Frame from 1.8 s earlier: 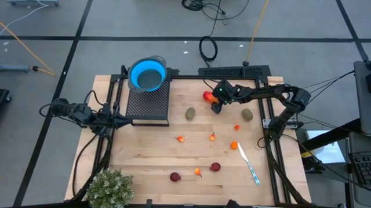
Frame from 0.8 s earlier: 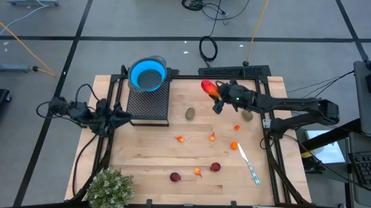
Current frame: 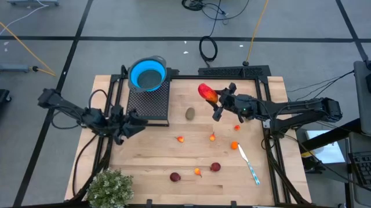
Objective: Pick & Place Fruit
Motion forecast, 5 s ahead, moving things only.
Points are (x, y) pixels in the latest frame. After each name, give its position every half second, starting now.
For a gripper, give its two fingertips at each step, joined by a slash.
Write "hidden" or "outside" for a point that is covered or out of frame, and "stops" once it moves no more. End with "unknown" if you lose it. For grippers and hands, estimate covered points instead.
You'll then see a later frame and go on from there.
red-orange mango: (208, 94) (205, 101) (205, 107) (205, 112) (205, 114) (205, 114) (205, 114) (204, 114) (191, 100) (166, 76) (149, 67)
robot's left gripper: (149, 123)/(145, 129) (165, 123)/(162, 135) (184, 115)/(188, 129) (196, 112)/(202, 126) (200, 109)/(206, 122) (203, 106)/(210, 118) (204, 107)/(210, 119) (205, 108)/(208, 115) (195, 95)/(201, 102) (162, 71)/(171, 75) (146, 64)/(154, 64)
robot's right gripper: (206, 99)/(211, 92) (205, 107)/(208, 98) (204, 114)/(206, 105) (203, 118)/(206, 108) (204, 119)/(206, 109) (204, 119)/(206, 109) (204, 119)/(206, 109) (203, 120)/(207, 109) (205, 125)/(208, 112) stops

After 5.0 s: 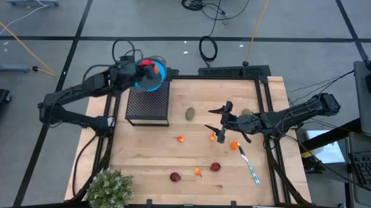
red-orange mango: (149, 67) (149, 68) (149, 70) (151, 73) (152, 74) stops
robot's left gripper: (146, 64)/(154, 64) (143, 67)/(151, 65) (147, 68)/(154, 65) (147, 71)/(154, 68) (149, 73)/(155, 70) (148, 73)/(156, 69) (149, 72)/(158, 67) (155, 65)/(161, 61) (154, 63)/(157, 63) (147, 65)/(148, 67) (145, 72)/(145, 72)
robot's right gripper: (205, 124)/(209, 112) (205, 122)/(209, 110) (205, 122)/(209, 110) (205, 122)/(209, 110) (205, 122)/(209, 110) (205, 122)/(209, 110) (205, 122)/(209, 110) (205, 122)/(209, 110) (205, 122)/(209, 110) (207, 124)/(211, 112) (214, 123)/(219, 112)

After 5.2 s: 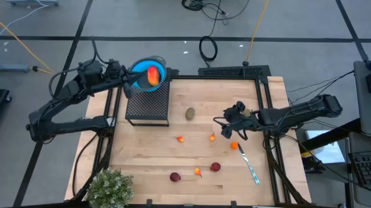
robot's left gripper: (143, 74)/(143, 74) (137, 79)/(137, 79) (135, 81)/(135, 81) (135, 80)/(135, 81) (135, 80)/(136, 81) (135, 80)/(136, 81) (135, 80)/(136, 81) (136, 83)/(136, 84) stops
robot's right gripper: (218, 121)/(224, 111) (233, 116)/(240, 109) (242, 120)/(251, 114) (239, 121)/(247, 114) (243, 119)/(253, 109) (241, 119)/(252, 109) (242, 117)/(254, 110) (243, 118)/(255, 111) (243, 118)/(255, 111) (246, 123)/(258, 118) (240, 120)/(252, 115)

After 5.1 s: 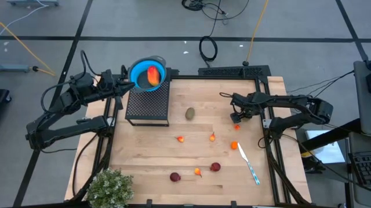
brown kiwi: (247, 114) (247, 114) (244, 113) (229, 103) (224, 97) (220, 95) (217, 97) stops
robot's left gripper: (136, 84)/(136, 84) (136, 84)/(136, 84) (136, 84)/(136, 84) (137, 85)/(137, 85) (149, 85)/(149, 86) (168, 83)/(168, 88) (185, 85)/(182, 93) (200, 87)/(200, 94) (208, 89)/(210, 97) (212, 89)/(214, 97) (213, 88)/(215, 97)
robot's right gripper: (240, 120)/(252, 115) (242, 119)/(250, 116) (240, 118)/(246, 115) (223, 105)/(227, 104) (217, 97)/(217, 96) (215, 96)/(215, 93) (212, 100)/(212, 95) stops

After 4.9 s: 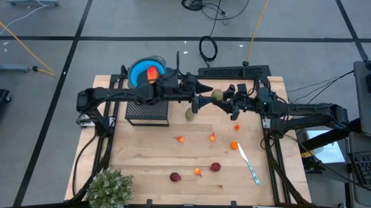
brown kiwi: (217, 96) (212, 97) (209, 97) (208, 96) (202, 89) (185, 78) (166, 74) (147, 70) (141, 69) (143, 72) (143, 72)
robot's left gripper: (213, 89)/(215, 98) (212, 89)/(215, 99) (213, 92)/(215, 99) (213, 92)/(214, 98) (210, 84)/(212, 89) (181, 70)/(186, 74) (157, 70)/(163, 72) (148, 66)/(155, 66) (139, 63)/(145, 64) stops
robot's right gripper: (212, 100)/(212, 95) (207, 101)/(207, 96) (204, 101)/(203, 96) (203, 106)/(202, 100) (203, 115)/(201, 108) (204, 111)/(204, 106) (212, 103)/(212, 103) (228, 100)/(228, 100) (234, 100)/(234, 100) (236, 104)/(236, 104) (238, 105)/(238, 105)

